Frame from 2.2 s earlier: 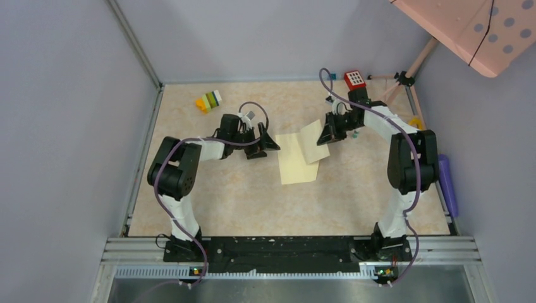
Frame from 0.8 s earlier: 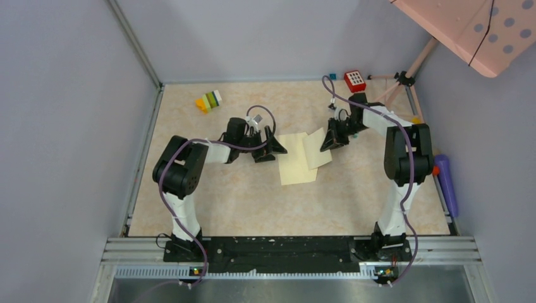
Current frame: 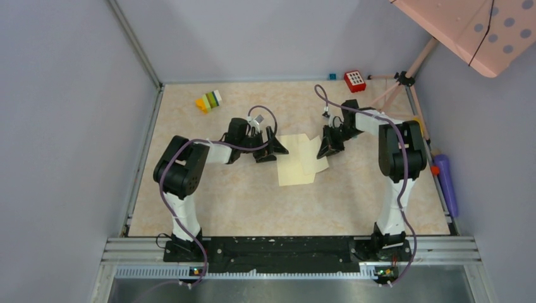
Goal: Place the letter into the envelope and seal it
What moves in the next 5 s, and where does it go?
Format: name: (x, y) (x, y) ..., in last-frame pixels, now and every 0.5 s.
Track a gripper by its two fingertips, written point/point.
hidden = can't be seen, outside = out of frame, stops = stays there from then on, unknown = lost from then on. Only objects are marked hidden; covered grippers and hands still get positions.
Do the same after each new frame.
folded cream letter: (313, 156) (311, 156) (308, 157) (302, 157) (300, 157) stops
robot's left gripper: (277, 159)/(288, 152) (278, 159)/(289, 153) (278, 159)/(290, 153) (278, 159)/(290, 153) (279, 159)/(290, 154) (266, 152)/(278, 149) (271, 158)/(281, 154) (278, 157)/(285, 153) (284, 159)/(286, 157) stops
robot's right gripper: (317, 158)/(317, 158) (314, 159)/(314, 159) (310, 160)/(311, 160) (304, 161)/(304, 161) (302, 160)/(302, 160) (300, 161)/(300, 161) (301, 159)/(301, 159) (300, 156)/(301, 157) (301, 157)/(301, 157) (301, 157)/(303, 159) (305, 155)/(307, 156)

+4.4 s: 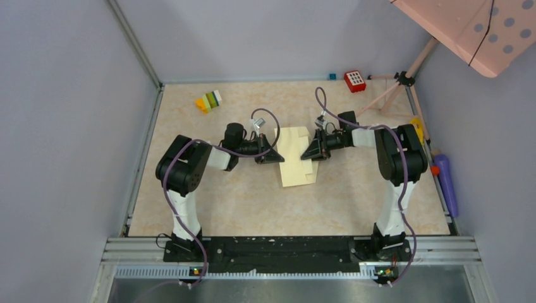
cream envelope: (296, 157) (297, 158) (297, 160) (295, 162) (294, 164) (291, 164) (289, 164) (287, 164) (285, 163) stops
folded cream letter: (297, 156) (297, 157) (297, 159) (295, 161) (293, 163) (291, 163) (288, 163) (286, 162) (284, 161) stops
robot's right gripper: (301, 158)/(303, 160) (305, 155)/(307, 156) (306, 156)/(306, 156) (304, 159)/(304, 159) (301, 162)/(301, 162) (300, 162)/(300, 162) (297, 160)/(297, 160) (294, 162)/(294, 162) (291, 158)/(291, 158) (289, 157)/(289, 157) (286, 159)/(287, 160)

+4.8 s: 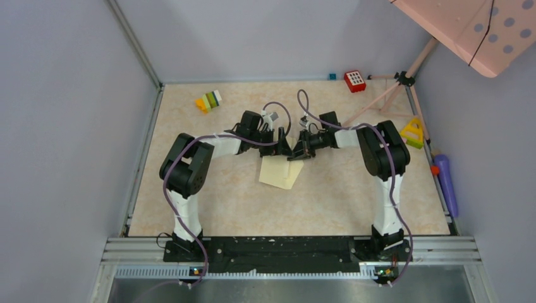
cream envelope: (281, 162) (285, 160) (288, 159) (291, 157) (292, 157) (292, 157) (292, 157) (291, 157) stops
robot's left gripper: (280, 157)/(294, 156) (280, 157)/(294, 156) (280, 157)/(293, 156) (280, 157)/(293, 155) (280, 157)/(292, 155) (280, 157)/(291, 155) (279, 157)/(289, 156) (279, 157)/(290, 156) (276, 155)/(289, 154) (261, 151)/(276, 149) (267, 151)/(282, 150)
robot's right gripper: (287, 160)/(287, 160) (286, 158)/(286, 158) (289, 155)/(292, 156) (294, 152)/(299, 153) (297, 149)/(303, 149) (299, 150)/(302, 151) (299, 149)/(301, 150) (296, 147)/(300, 149) stops

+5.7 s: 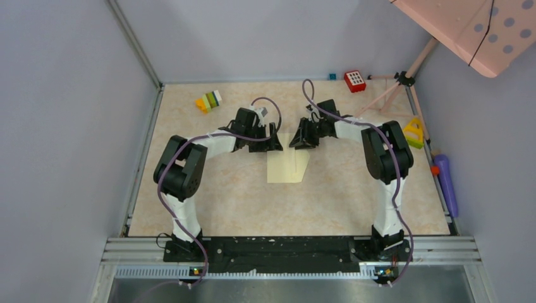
green and white glue stick: hidden hidden hidden hidden (355, 133) (355, 133) (355, 133) (355, 133) (354, 132) (338, 127) (309, 129)
robot's left gripper: (267, 151)/(282, 150) (267, 151)/(283, 150) (269, 152)/(284, 151) (269, 153)/(284, 152) (266, 154)/(283, 152) (265, 128)/(281, 131) (257, 131)/(272, 139) (259, 134)/(273, 142) (260, 133)/(273, 141) (268, 127)/(277, 138) (296, 136)/(298, 152)
robot's right gripper: (289, 147)/(294, 149) (289, 146)/(294, 148) (293, 143)/(298, 144) (293, 152)/(299, 153) (307, 133)/(312, 133) (350, 120)/(360, 119) (353, 135)/(364, 133) (353, 130)/(364, 128) (353, 129)/(356, 128) (336, 122)/(339, 121) (310, 124)/(311, 122)

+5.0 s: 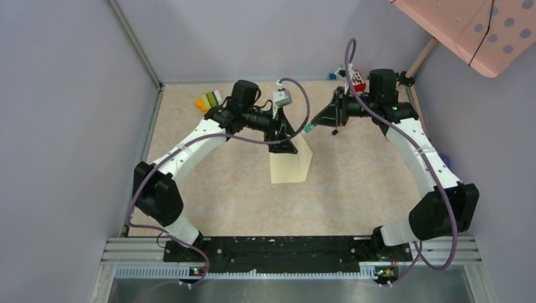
green and white glue stick: (310, 128) (303, 140) (299, 136) (296, 126) (298, 125) (299, 125) (299, 126) (297, 130) (298, 150) (299, 159) (298, 163)
robot's left gripper: (294, 133)/(297, 150) (299, 142)/(301, 154) (302, 148)/(303, 150) (297, 137)/(298, 139) (302, 136)/(302, 138) (303, 137)/(303, 138) (303, 138)/(302, 140) (294, 133)/(296, 142) (283, 125)/(286, 143) (290, 140)/(294, 155) (296, 149)/(297, 157)
robot's right gripper: (311, 121)/(313, 119) (303, 136)/(304, 134) (300, 137)/(301, 133) (303, 138)/(307, 130) (300, 127)/(304, 122) (297, 128)/(299, 124) (295, 129)/(295, 127) (294, 130)/(295, 128) (296, 152)/(296, 150) (296, 161)/(296, 159) (295, 163)/(295, 161)

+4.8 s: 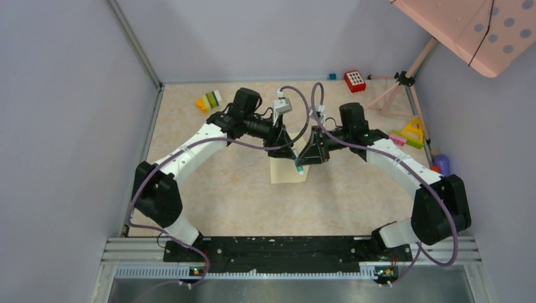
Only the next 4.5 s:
green and white glue stick: (298, 162) (298, 164) (298, 165) (294, 152) (290, 129) (289, 121) (288, 121) (288, 120) (288, 120) (290, 124)
robot's left gripper: (293, 145)/(296, 156) (297, 152)/(297, 158) (297, 156)/(297, 159) (298, 149)/(298, 152) (282, 118)/(284, 118) (280, 116)/(281, 115) (279, 116)/(279, 115) (281, 117)/(281, 117) (282, 121)/(283, 119) (271, 118)/(276, 124)
robot's right gripper: (295, 163)/(295, 161) (295, 164)/(295, 162) (295, 164)/(295, 162) (296, 164)/(297, 154) (308, 134)/(317, 116) (295, 128)/(299, 118) (288, 124)/(290, 120) (286, 120)/(286, 119) (284, 119)/(284, 118) (292, 124)/(293, 122)

